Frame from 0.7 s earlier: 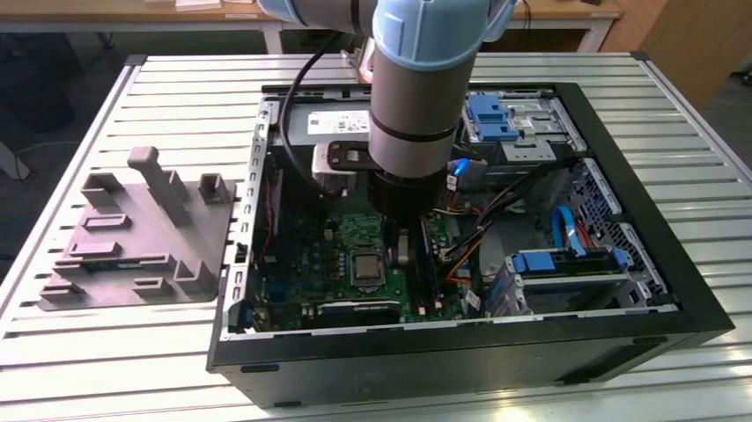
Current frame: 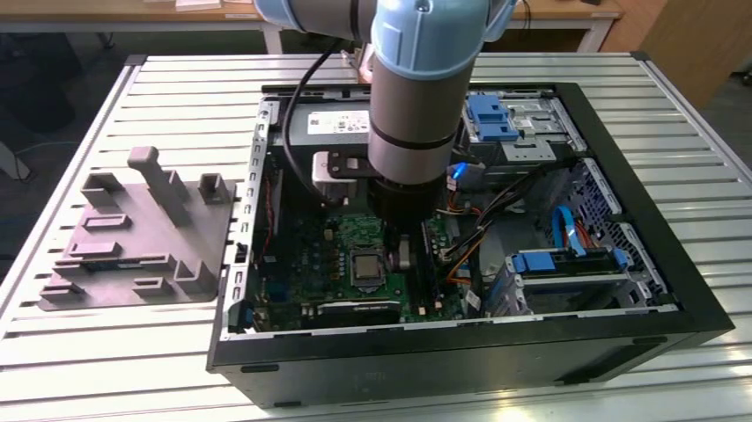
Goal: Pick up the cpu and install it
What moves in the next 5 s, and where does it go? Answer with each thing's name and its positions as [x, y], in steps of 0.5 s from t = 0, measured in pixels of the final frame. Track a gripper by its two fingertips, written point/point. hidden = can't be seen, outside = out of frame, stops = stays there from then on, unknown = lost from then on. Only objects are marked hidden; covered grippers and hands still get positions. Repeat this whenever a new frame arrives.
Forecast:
gripper: [398, 271]/[398, 271] [398, 273]/[398, 274] [398, 276]/[398, 276] [398, 278]/[398, 278] [398, 281]/[398, 281] stops

